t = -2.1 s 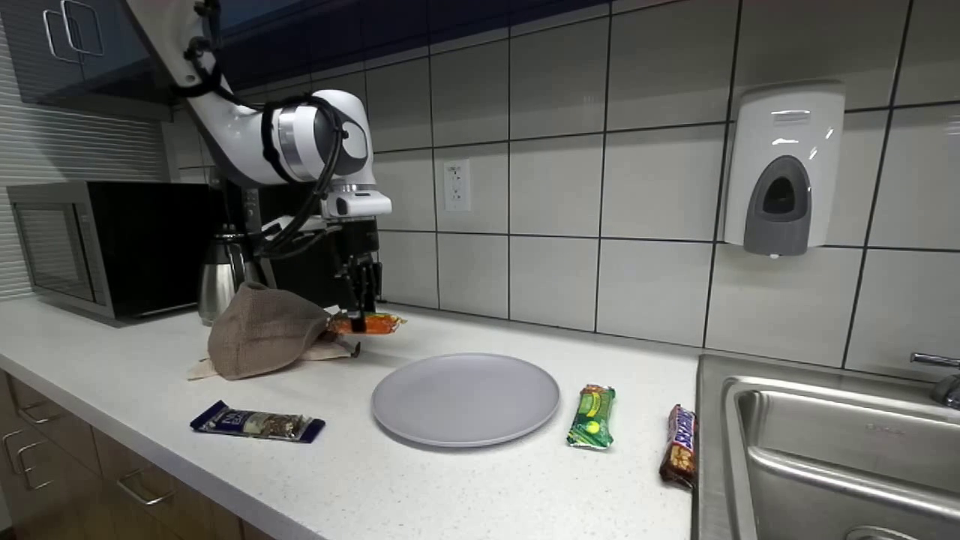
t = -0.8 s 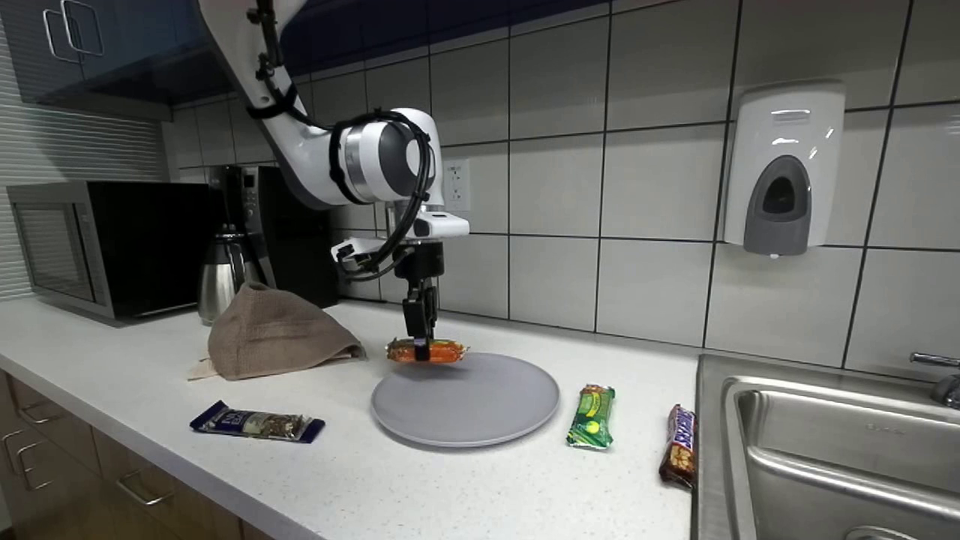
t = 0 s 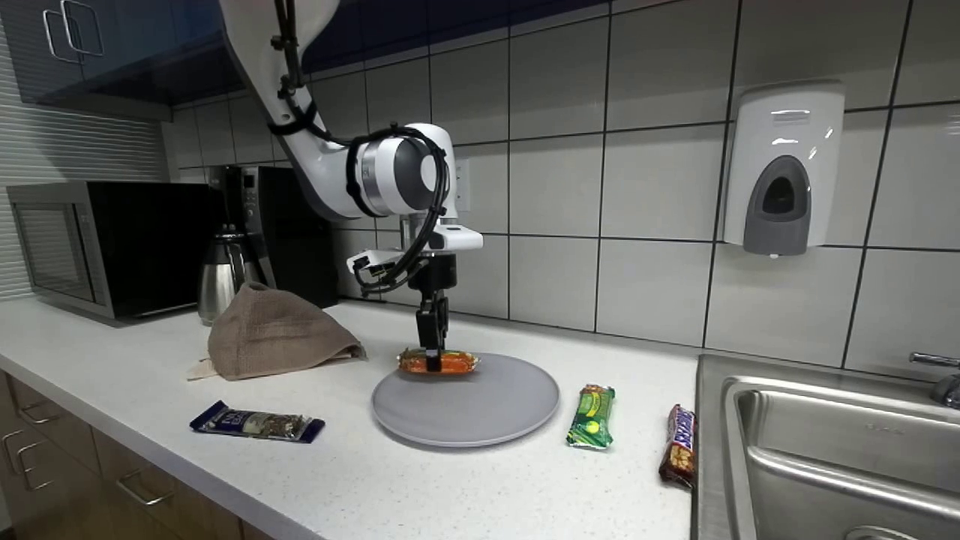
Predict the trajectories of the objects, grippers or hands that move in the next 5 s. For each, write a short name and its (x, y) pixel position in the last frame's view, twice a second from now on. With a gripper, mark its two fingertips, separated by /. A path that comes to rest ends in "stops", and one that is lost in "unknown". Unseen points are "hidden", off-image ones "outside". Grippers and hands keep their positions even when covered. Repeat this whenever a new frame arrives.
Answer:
gripper: (435, 371)/(438, 363) (428, 353)/(433, 338) (392, 335)/(400, 320) (342, 335)/(359, 318) (287, 341)/(316, 323) (244, 350)/(286, 330) (223, 369)/(270, 344) (214, 396)/(265, 366) (217, 409)/(268, 376) (222, 427)/(273, 392) (229, 441)/(277, 405)

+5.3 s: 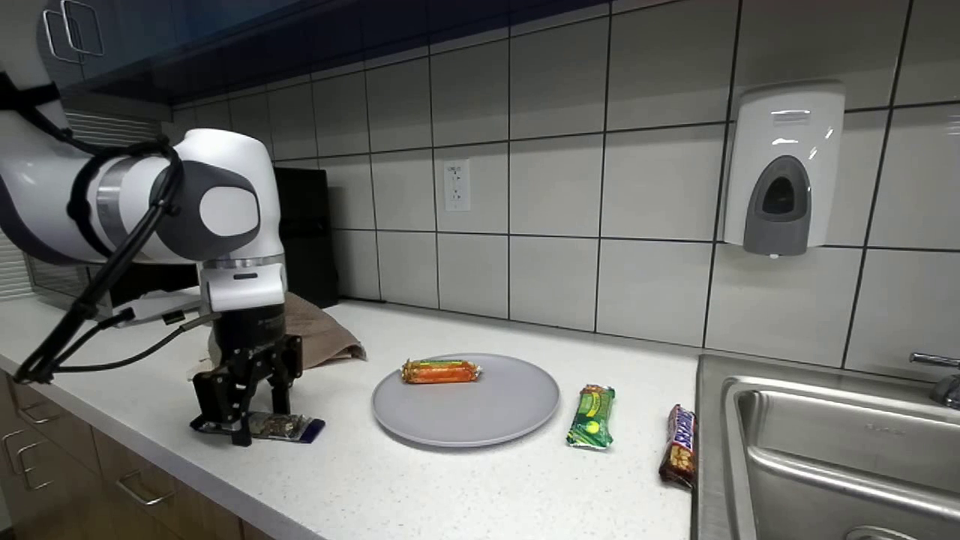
dark blue snack bar: (258, 424) (269, 406) (281, 387) (303, 363) (338, 348) (376, 345) (396, 351) (409, 362) (420, 372) (424, 381) (427, 389)
gripper: (244, 439)/(279, 412) (265, 419)/(280, 407) (278, 396)/(291, 385) (295, 369)/(307, 359) (337, 358)/(347, 348) (380, 354)/(386, 344) (403, 359)/(405, 349) (412, 371)/(413, 361) (424, 382)/(423, 371) (428, 391)/(427, 380) (433, 391)/(431, 364)

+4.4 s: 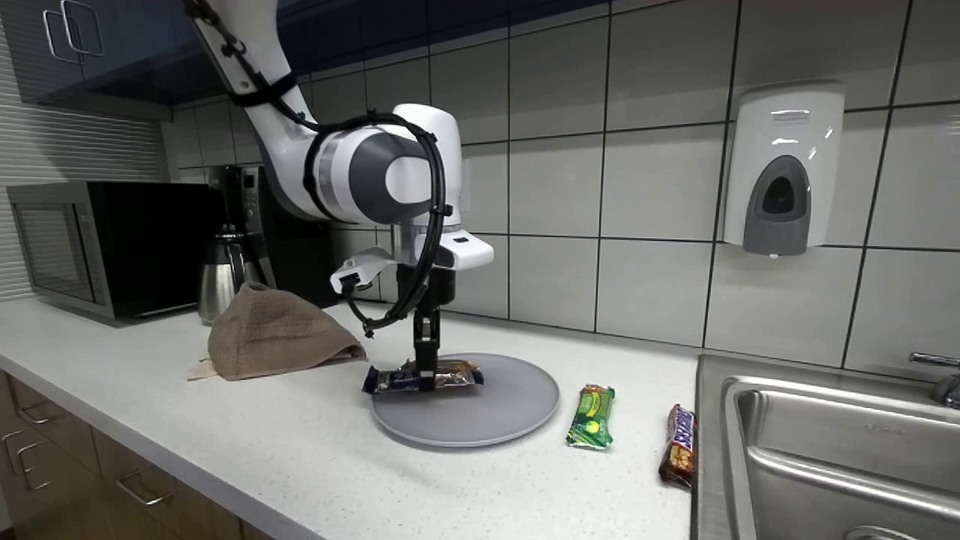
gripper: (427, 390)/(426, 379) (432, 392)/(430, 368) (440, 382)/(437, 353) (455, 364)/(449, 337) (485, 361)/(472, 335) (512, 362)/(493, 336) (558, 348)/(527, 326) (582, 361)/(548, 340) (585, 360)/(550, 340) (583, 362)/(549, 341) (582, 370)/(546, 350)

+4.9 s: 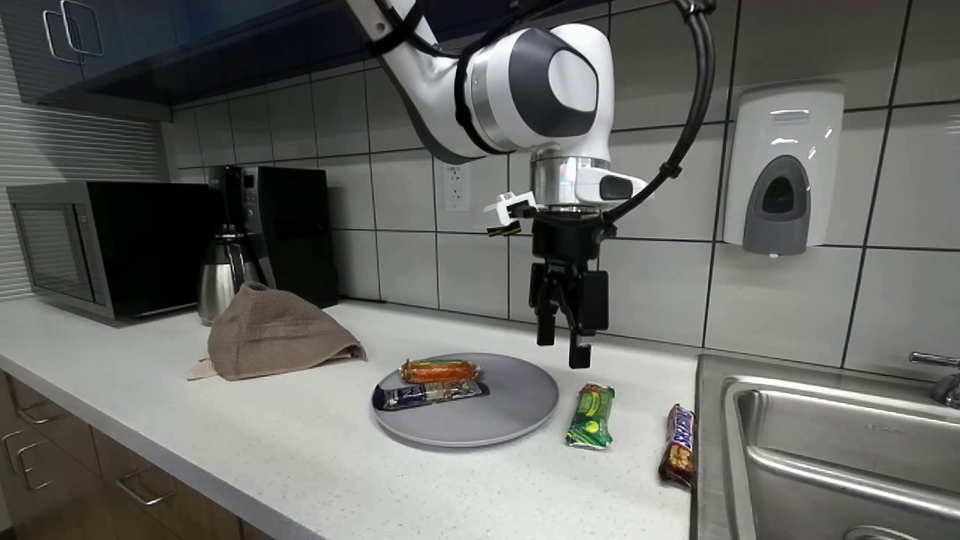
gripper: (581, 369)/(545, 348) (596, 382)/(551, 363) (620, 394)/(567, 374) (631, 391)/(570, 374) (635, 402)/(568, 385) (632, 410)/(565, 393) (632, 413)/(564, 396) (634, 418)/(566, 400) (635, 422)/(566, 404) (636, 427)/(567, 409) (625, 431)/(579, 418)

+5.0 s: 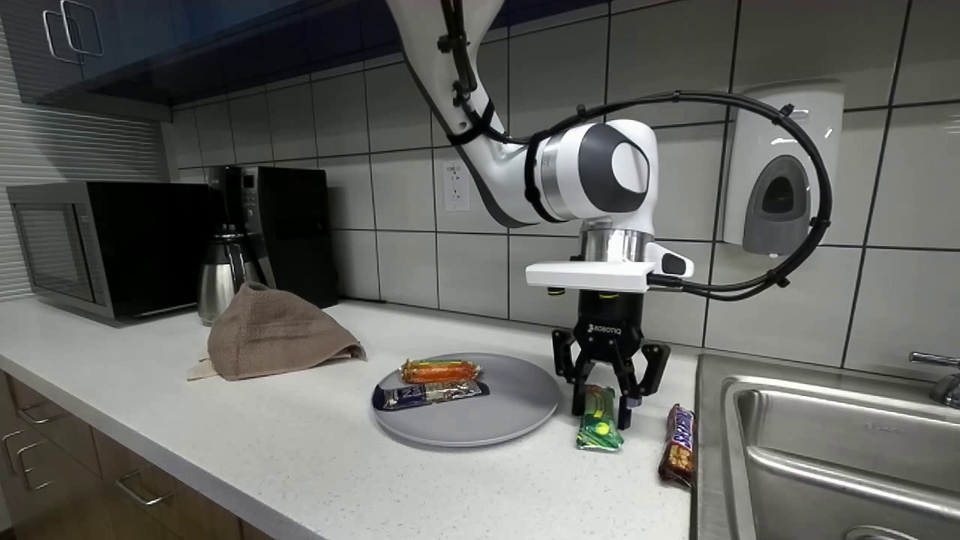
green snack bar: (598, 418) (600, 418) (597, 413) (594, 402) (585, 388) (554, 383) (506, 378) (490, 379) (489, 387) stops
gripper: (625, 431)/(579, 418) (618, 430)/(587, 422) (614, 425)/(584, 417) (615, 413)/(584, 405) (604, 399)/(574, 392) (571, 393)/(542, 387) (520, 387)/(494, 381) (503, 385)/(478, 380) (504, 392)/(474, 385) (519, 385)/(465, 373) (537, 380)/(481, 367)

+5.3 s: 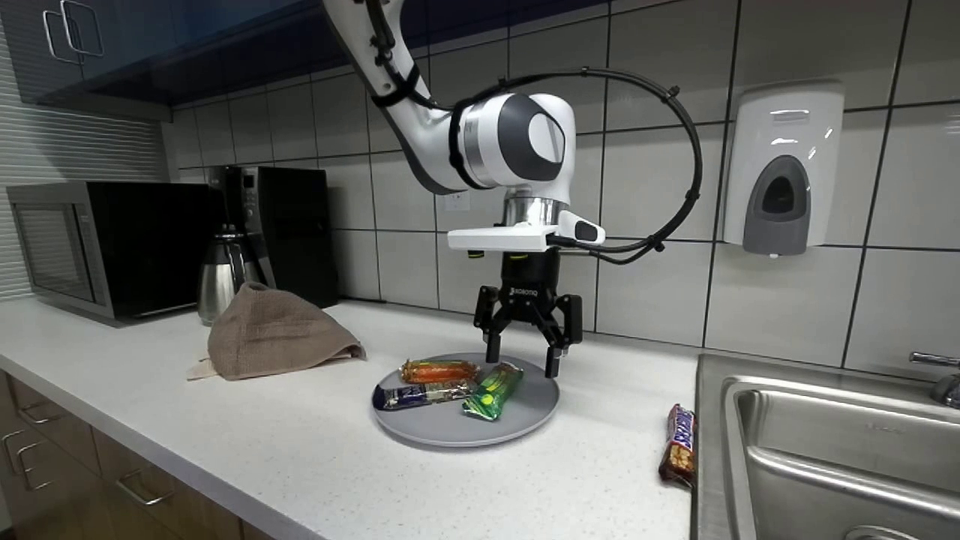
gripper: (550, 379)/(493, 365) (580, 386)/(520, 371) (613, 394)/(547, 377) (650, 401)/(578, 383) (682, 412)/(605, 393) (701, 424)/(622, 404) (710, 436)/(631, 413) (716, 444)/(636, 418) (717, 446)/(637, 420) (700, 447)/(648, 430) (683, 445)/(667, 440)

